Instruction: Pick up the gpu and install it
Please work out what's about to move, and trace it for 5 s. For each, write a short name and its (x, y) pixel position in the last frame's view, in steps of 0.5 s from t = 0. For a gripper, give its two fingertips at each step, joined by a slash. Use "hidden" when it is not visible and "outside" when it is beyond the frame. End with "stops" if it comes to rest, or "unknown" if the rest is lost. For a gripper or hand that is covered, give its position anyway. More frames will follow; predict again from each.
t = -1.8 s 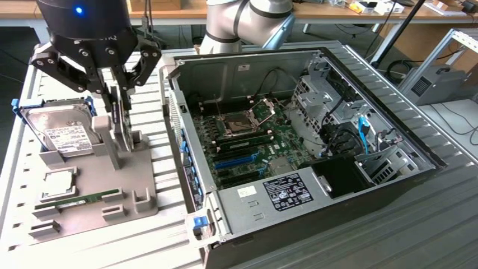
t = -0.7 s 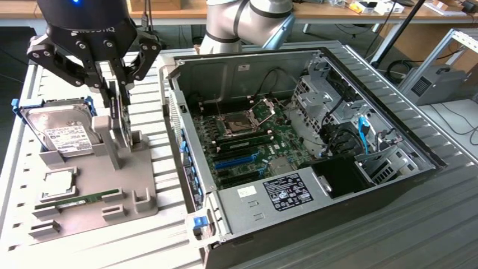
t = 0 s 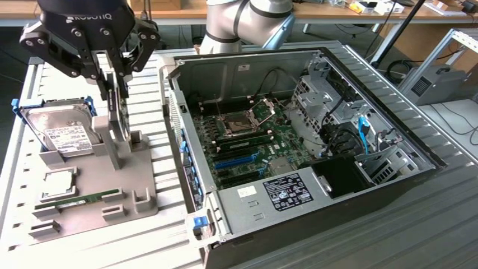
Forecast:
graphics card: (117, 104) (116, 101) (116, 100) (116, 100) (122, 99) (129, 98) (138, 97) (147, 96) (158, 94) (169, 93) (181, 91)
gripper: (122, 92)/(108, 93) (122, 89)/(108, 91) (121, 88)/(107, 89) (122, 88)/(108, 89) (126, 87)/(112, 89) (133, 86)/(119, 88) (141, 85)/(127, 87) (152, 84)/(139, 86) (162, 83)/(150, 84) (172, 82)/(160, 83) (186, 80)/(174, 81)

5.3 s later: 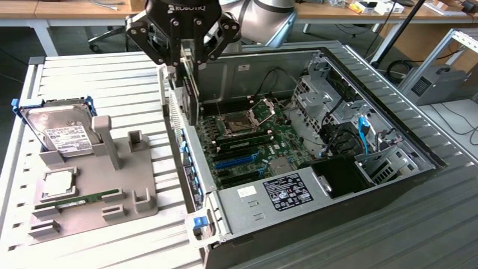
graphics card: (188, 90) (197, 88) (205, 88) (214, 86) (223, 85) (229, 84) (233, 83) (235, 83) (237, 83) (240, 82) (244, 82)
gripper: (191, 79)/(180, 81) (199, 78)/(188, 80) (208, 77)/(196, 79) (217, 76)/(206, 77) (224, 75)/(213, 77) (231, 75)/(220, 76) (237, 74)/(227, 75) (242, 73)/(232, 75) stops

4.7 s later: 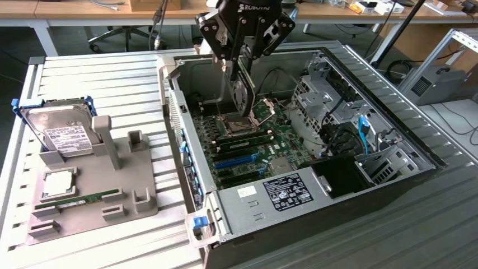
graphics card: (240, 82) (246, 82) (252, 81) (257, 80) (263, 79) (268, 79) (274, 78) (279, 77) (286, 76) (296, 74) (305, 72)
gripper: (243, 73)/(232, 75) (248, 73)/(238, 74) (258, 72)/(248, 73) (262, 71)/(253, 72) (267, 71)/(258, 72) (273, 70)/(263, 71) (278, 69)/(269, 70) (283, 69)/(274, 70) (290, 68)/(281, 69) (298, 67)/(289, 68) (311, 66)/(303, 67)

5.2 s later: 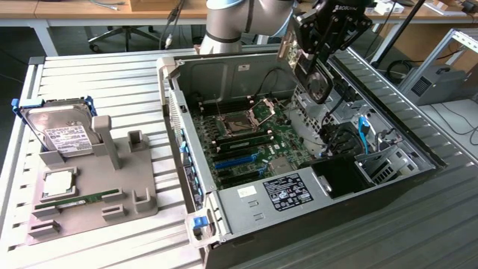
graphics card: (309, 72) (313, 71) (316, 70) (317, 70) (318, 69) (318, 69) (319, 69) (319, 69) (318, 69) (316, 69) (314, 68)
gripper: (316, 65)/(308, 66) (322, 65)/(314, 66) (323, 65)/(315, 66) (326, 64)/(318, 65) stops

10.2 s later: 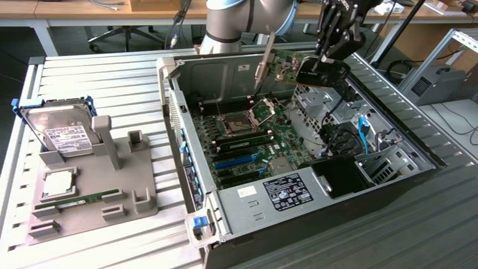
graphics card: (302, 69) (302, 70) (302, 70) (302, 71) (302, 71) (302, 71) (302, 72) (299, 73) (296, 73) (294, 74) (292, 75)
gripper: (317, 61)/(319, 68) (316, 62)/(319, 68) (316, 62)/(320, 68) (315, 62)/(320, 68) (316, 62)/(320, 68) (316, 62)/(320, 68) (316, 62)/(320, 68) (312, 63)/(316, 70) (307, 65)/(312, 72) (307, 65)/(311, 72) (302, 65)/(307, 71)

